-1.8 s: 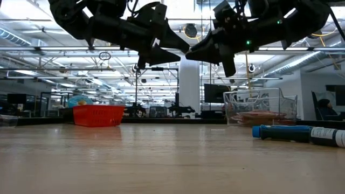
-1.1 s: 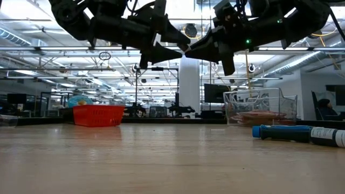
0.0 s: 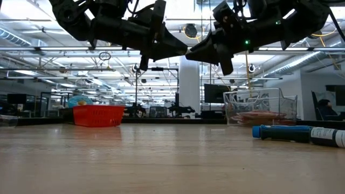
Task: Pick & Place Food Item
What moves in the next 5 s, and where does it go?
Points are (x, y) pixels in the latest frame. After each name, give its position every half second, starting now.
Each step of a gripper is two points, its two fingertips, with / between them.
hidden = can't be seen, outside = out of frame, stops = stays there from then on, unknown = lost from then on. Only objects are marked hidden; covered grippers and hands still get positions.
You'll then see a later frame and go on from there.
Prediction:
small pinkish item: (184, 51) (164, 53) (128, 75) (104, 94) (101, 98) (100, 99) hidden hidden hidden hidden hidden
robot's left gripper: (184, 52)/(186, 49) (173, 50)/(175, 47) (122, 75)/(124, 73) (102, 93)/(104, 92) (100, 96)/(102, 94) (98, 97)/(102, 94) (98, 96)/(103, 93) (110, 89)/(114, 85) (128, 51)/(128, 40) (158, 59)/(162, 40) (167, 69)/(174, 54)
robot's right gripper: (189, 55)/(190, 52) (201, 46)/(204, 45) (211, 42)/(214, 42) (211, 44)/(214, 44) (211, 44)/(214, 44) (211, 44)/(214, 44) (211, 44)/(214, 44) (211, 43)/(214, 43) (237, 32)/(227, 36) (330, 98)/(302, 102) (335, 134)/(312, 132)

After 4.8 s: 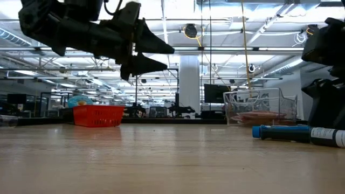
small dark bottle with pale cap: hidden hidden hidden hidden (230, 73) (217, 55) (212, 48) (212, 49) (212, 49) (211, 48) (171, 41)
robot's left gripper: (167, 66)/(173, 50) (167, 70)/(174, 55) (166, 73)/(173, 58) (166, 73)/(173, 58) (189, 58)/(197, 34) (203, 58)/(213, 35) (204, 62)/(216, 40) (208, 62)/(220, 39) (217, 59)/(225, 45) (219, 49)/(222, 44) (182, 37)/(185, 32)
robot's right gripper: (334, 125)/(311, 124) (326, 135)/(306, 132) (315, 138)/(303, 134) (318, 133)/(311, 131) (245, 89)/(242, 87) (216, 58)/(215, 56) (212, 52)/(211, 49) (212, 52)/(211, 49) (212, 54)/(212, 52) (216, 48)/(217, 45) (236, 35)/(236, 36)

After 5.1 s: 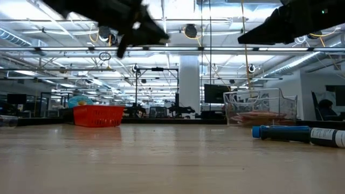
small dark bottle with pale cap: (161, 39) (118, 76) hidden hidden hidden hidden hidden hidden hidden hidden hidden
small white bottle: (277, 129) (277, 129) (277, 129) (275, 129) (273, 130) (271, 130) (264, 130) (260, 130) (257, 130) (254, 130) (249, 130)
dark tapered tube with blue cap: (281, 133) (281, 133) (281, 133) (281, 133) (279, 133) (278, 134) (268, 134) stops
robot's left gripper: (168, 41)/(171, 36) (114, 79)/(117, 77) (103, 96)/(109, 93) (103, 98)/(110, 95) (118, 91)/(128, 83) (120, 91)/(131, 81) stops
robot's right gripper: (239, 38)/(238, 39) (240, 44)/(241, 45) (241, 46)/(241, 46) (241, 46)/(241, 46) (264, 76)/(254, 79) (288, 122)/(273, 121) (276, 133)/(268, 130) (268, 130)/(257, 124) (265, 127)/(252, 121) (261, 123)/(246, 116) (268, 127)/(254, 122)

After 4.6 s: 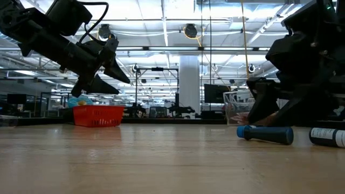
small white bottle: (253, 130) (248, 130) (243, 130) (237, 130) (242, 128) (230, 103) (208, 64) (204, 51) (202, 46) (189, 50) (155, 63)
robot's left gripper: (120, 92)/(130, 81) (120, 92)/(130, 81) (120, 92)/(130, 81) (120, 92)/(130, 81) (119, 94)/(129, 84) (128, 83)/(136, 68) (162, 70)/(170, 52) (206, 58)/(217, 37) (208, 56)/(216, 39) (210, 50)/(212, 45) (165, 59)/(168, 57)
robot's right gripper: (264, 125)/(248, 119) (268, 127)/(254, 122) (258, 122)/(248, 119) (255, 125)/(244, 122) (251, 137)/(244, 134) (236, 109)/(233, 106) (209, 66)/(208, 63) (209, 58)/(208, 54) (207, 51)/(206, 47) (208, 52)/(208, 47) (217, 57)/(220, 52)

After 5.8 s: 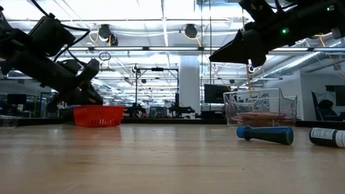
small white bottle: (94, 101) (94, 113) hidden hidden hidden hidden hidden hidden hidden hidden hidden
black bottle with white label: (330, 137) (330, 137) (330, 137) (330, 137) (330, 138) (329, 138) (268, 87) (231, 61) (214, 49) (211, 45) (210, 46)
robot's left gripper: (100, 103)/(103, 101) (98, 104)/(105, 99) (114, 89)/(120, 78) (118, 76)/(121, 64) (117, 75)/(121, 62) (117, 74)/(119, 61) (116, 75)/(120, 61) (145, 60)/(149, 44) (205, 52)/(213, 33) (207, 55)/(215, 37) (211, 48)/(213, 43)
robot's right gripper: (213, 59)/(215, 56) (213, 59)/(215, 56) (244, 37)/(239, 33) (324, 88)/(302, 93) outside/(321, 125) (330, 146)/(313, 139) (268, 90)/(264, 87) (222, 71)/(221, 67) (213, 57)/(212, 54) (208, 49)/(207, 46) (208, 50)/(207, 46)

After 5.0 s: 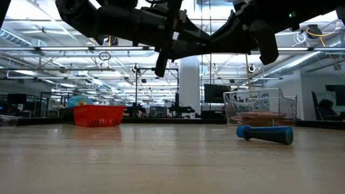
black bottle with white label: (210, 46) (171, 61) (131, 76) (108, 85) hidden hidden hidden hidden hidden hidden hidden
dark tapered tube with blue cap: (266, 134) (266, 134) (266, 134) (266, 134) (266, 134) (266, 134) (264, 134) (257, 133) (249, 115) (217, 65) (209, 50)
robot's left gripper: (211, 48)/(213, 43) (195, 50)/(198, 46) (133, 74)/(135, 71) (107, 93)/(110, 91) (104, 100)/(113, 94) (127, 74)/(133, 65) (126, 76)/(132, 66) (127, 77)/(132, 67) (133, 70)/(137, 58) (169, 64)/(178, 44) (204, 63)/(216, 39)
robot's right gripper: (208, 50)/(207, 46) (223, 44)/(224, 41) (243, 53)/(244, 52) (241, 47)/(241, 48) (241, 47)/(241, 48) (264, 57)/(256, 63) (290, 138)/(273, 137) (271, 148)/(264, 147) (257, 120)/(253, 119) (223, 72)/(222, 70) (214, 55)/(213, 54)

